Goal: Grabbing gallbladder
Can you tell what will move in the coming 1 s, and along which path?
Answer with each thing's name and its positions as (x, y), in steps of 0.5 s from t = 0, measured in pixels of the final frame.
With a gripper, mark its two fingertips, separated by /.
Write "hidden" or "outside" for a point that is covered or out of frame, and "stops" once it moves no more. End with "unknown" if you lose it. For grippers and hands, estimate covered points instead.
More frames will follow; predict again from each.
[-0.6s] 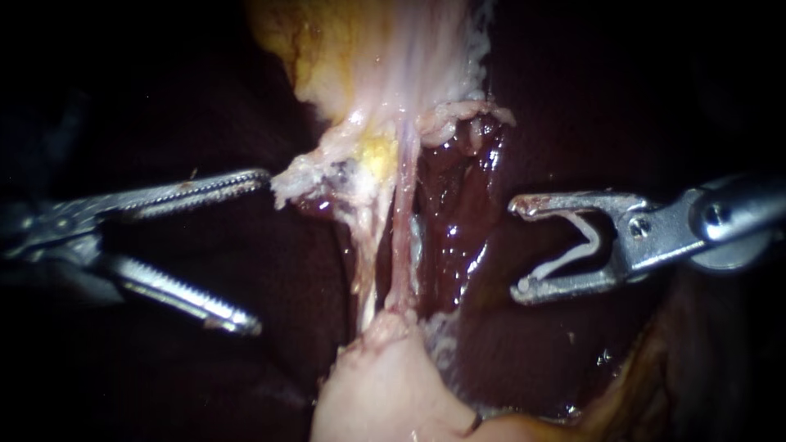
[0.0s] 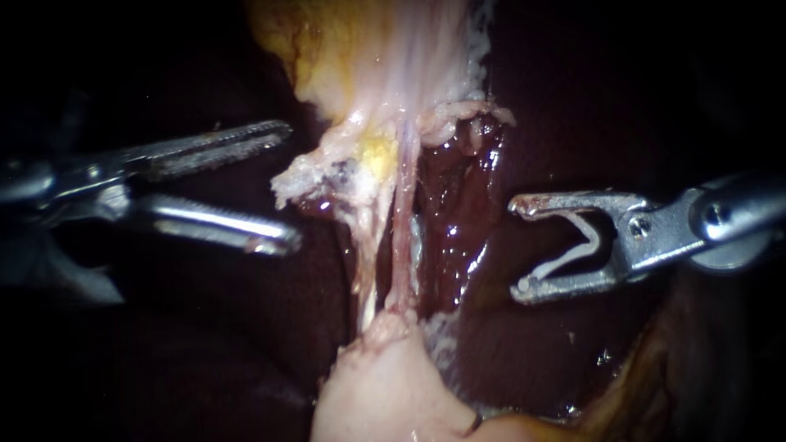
left gripper: (290, 129)/(298, 242) (334, 130)/(352, 182) (316, 134)/(327, 157)

